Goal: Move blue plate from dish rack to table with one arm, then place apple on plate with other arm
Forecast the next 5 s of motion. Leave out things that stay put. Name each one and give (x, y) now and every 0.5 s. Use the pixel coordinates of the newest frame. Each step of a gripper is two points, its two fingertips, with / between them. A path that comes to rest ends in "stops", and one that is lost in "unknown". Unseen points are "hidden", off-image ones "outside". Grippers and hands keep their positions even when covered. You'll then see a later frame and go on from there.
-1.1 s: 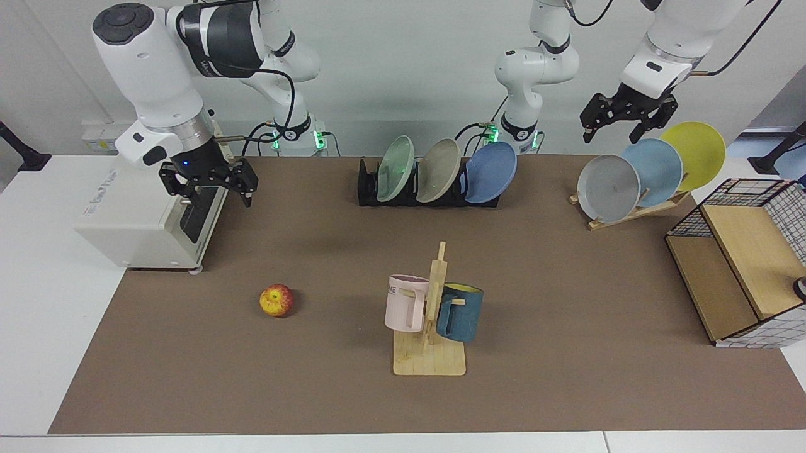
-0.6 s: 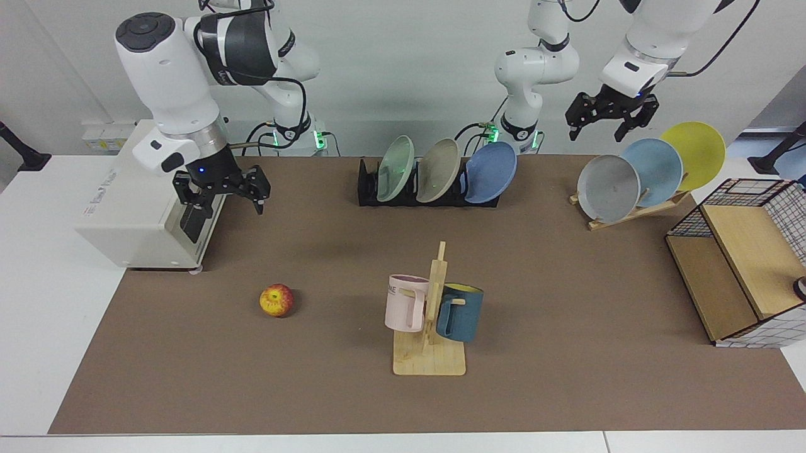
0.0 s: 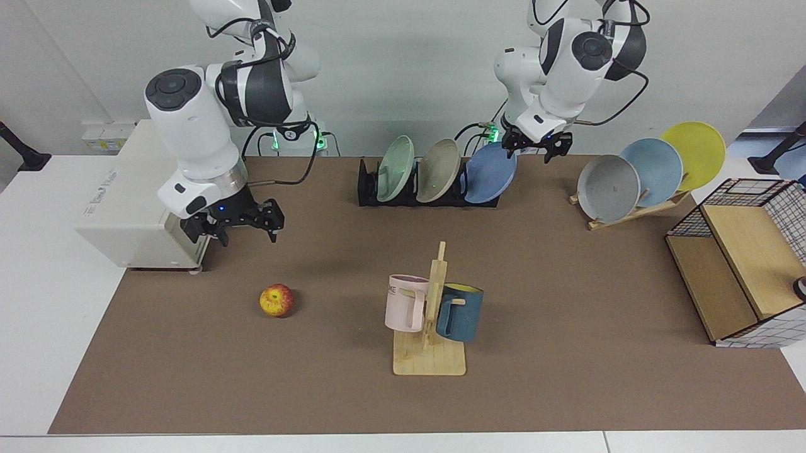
blue plate: (490, 172) (490, 172) (489, 171) (494, 169) (509, 172) (506, 197) (470, 230) (442, 244) (427, 247) stops
red-yellow apple: (277, 301) (277, 301) (277, 301) (277, 301) (278, 300) (282, 292) (287, 273) (282, 248) (303, 238) (321, 233) (359, 227)
robot's left gripper: (510, 157)/(544, 161) (496, 160)/(527, 164) (498, 162)/(516, 165) (509, 164)/(512, 165) (536, 159)/(539, 159) (531, 190)/(534, 190) (497, 225)/(499, 226) (467, 240)/(469, 240) (452, 240)/(455, 241) (455, 239)/(470, 245) (491, 226)/(511, 231)
robot's right gripper: (229, 244)/(273, 241) (246, 284)/(289, 280) (253, 313)/(293, 310) (259, 312)/(296, 309) (265, 311)/(295, 308) (267, 302)/(299, 298) (274, 284)/(306, 281) (265, 257)/(298, 254) (292, 247)/(324, 246) (304, 241)/(336, 241) (343, 235)/(374, 236)

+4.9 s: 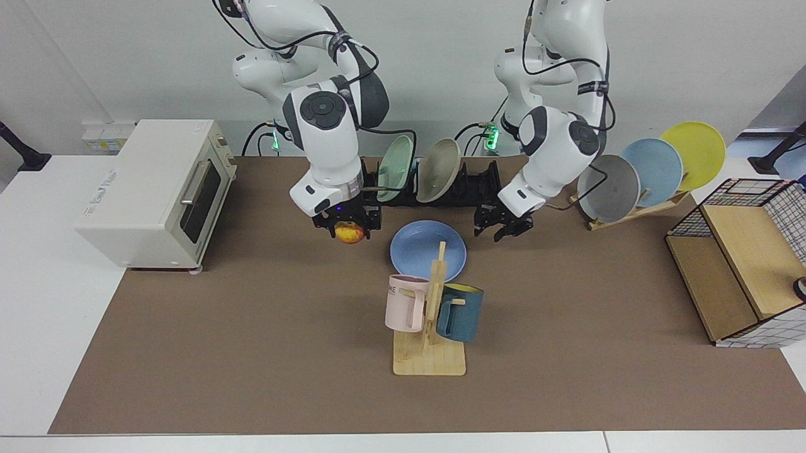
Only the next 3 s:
red-yellow apple: (350, 229) (391, 220) (419, 236) (424, 240) stops
robot's left gripper: (473, 236)/(492, 241) (542, 182)/(573, 187) (556, 159)/(601, 163) (560, 160)/(603, 164) (565, 161)/(608, 165) stops
robot's right gripper: (335, 236)/(366, 238) (380, 228)/(409, 229) (406, 243)/(433, 245) (412, 249)/(439, 250) (410, 246)/(443, 247) (355, 250)/(394, 248) (257, 247)/(301, 241)

